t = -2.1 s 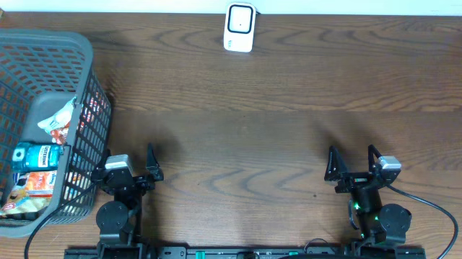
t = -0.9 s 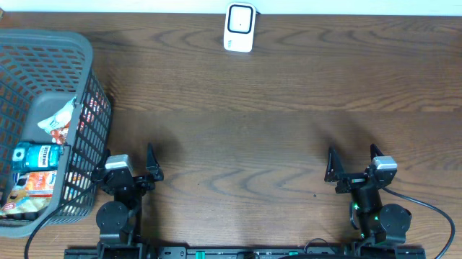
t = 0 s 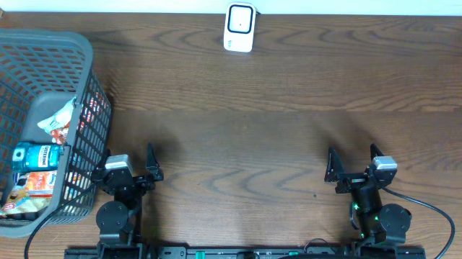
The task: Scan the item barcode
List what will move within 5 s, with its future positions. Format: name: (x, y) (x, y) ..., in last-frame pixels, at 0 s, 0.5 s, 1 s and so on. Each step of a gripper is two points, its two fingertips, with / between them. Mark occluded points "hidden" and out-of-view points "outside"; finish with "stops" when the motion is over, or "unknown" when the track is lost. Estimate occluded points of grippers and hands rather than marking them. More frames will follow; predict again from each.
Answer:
robot's left gripper: (110, 150)/(149, 145) (110, 150)/(149, 145) (112, 150)/(150, 145) (129, 143)/(167, 148) (118, 114)/(161, 120) (122, 111)/(164, 115) (73, 85)/(123, 74) outside/(1, 62) outside (17, 184)/(27, 149) (31, 195)/(41, 162)

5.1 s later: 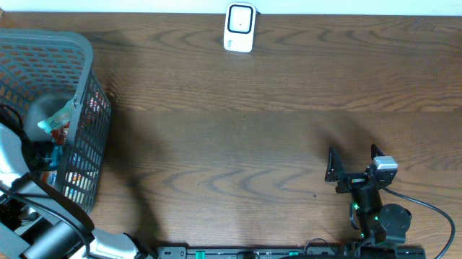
small orange tissue pack: (41, 183) hidden hidden hidden hidden (104, 71) hidden hidden hidden hidden hidden
robot's left gripper: (35, 197)/(45, 164) (40, 200)/(49, 168) (47, 191)/(50, 180) (32, 169)/(34, 157) (11, 123)/(11, 110) (126, 81)/(131, 71) (229, 116)/(240, 114) (229, 140)/(250, 144) (235, 136)/(242, 139) (250, 147)/(251, 147) (257, 155)/(258, 156)

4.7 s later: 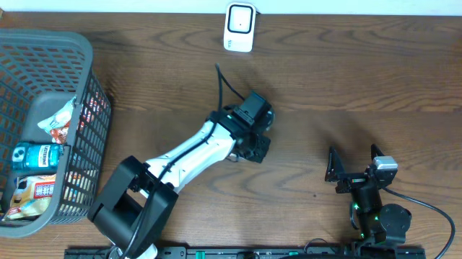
yellow and white snack bag: (32, 196) (32, 196) (32, 196) (32, 196) (32, 196) hidden hidden hidden hidden hidden (36, 101)
blue mouthwash bottle: (42, 156) (42, 156) (42, 156) (42, 156) (42, 156) (42, 156) (42, 156) (42, 156) (43, 154) (47, 152) (51, 150)
robot's left gripper: (259, 152)/(260, 153) (254, 157)/(255, 157) (247, 155)/(248, 156) (219, 148)/(220, 148) (175, 86)/(218, 87) outside/(25, 100) (39, 205)/(45, 169) (58, 207)/(60, 179) (62, 178)/(62, 174) (43, 143)/(43, 138) (37, 109)/(37, 104)

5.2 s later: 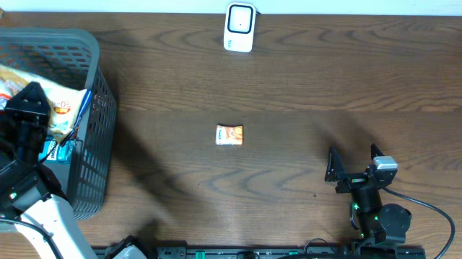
yellow and white snack bag: (36, 101) (30, 72) (123, 53) (167, 83) (210, 114) (254, 144) stops
robot's left gripper: (35, 89)/(36, 85) (18, 54)/(19, 52) (142, 44)/(143, 44) (244, 102)/(247, 103) (265, 140)/(268, 141) (261, 145)/(264, 146) (246, 139)/(265, 141) (230, 122)/(263, 128) (210, 103)/(215, 104) (157, 51)/(158, 51) (89, 38)/(91, 37)

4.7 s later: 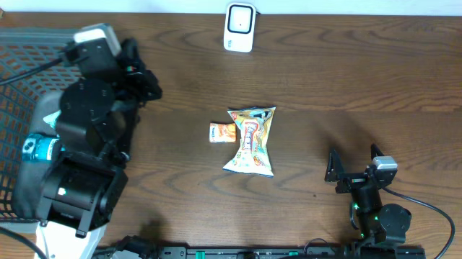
blue mouthwash bottle: (53, 150) hidden hidden (53, 150) (53, 150) (53, 149) (50, 143) (32, 118) (87, 82) (158, 99) (185, 131)
robot's left gripper: (131, 42)/(133, 41) (62, 42)/(65, 40) (18, 91)/(27, 81) (22, 150)/(32, 119) (44, 164)/(54, 138) (49, 165)/(59, 141) (48, 162)/(57, 144) (13, 131)/(19, 105) (55, 74)/(60, 50) (164, 99)/(185, 87) (171, 127)/(192, 120)

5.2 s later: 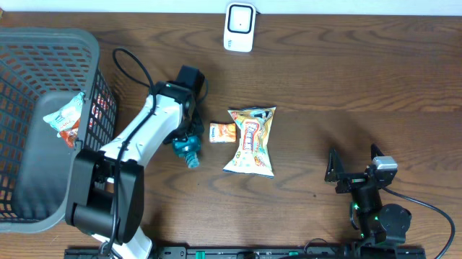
blue mouthwash bottle: (185, 138) (188, 144) (191, 151) (193, 155) stops
robot's left gripper: (172, 136)/(192, 130) (173, 152)/(193, 147) (185, 153)/(205, 150) (172, 154)/(205, 150) (159, 112)/(198, 104) (108, 86)/(152, 68) (46, 86)/(89, 52) outside/(24, 67) (9, 111)/(40, 75) (13, 125)/(35, 90) (58, 132)/(78, 104)

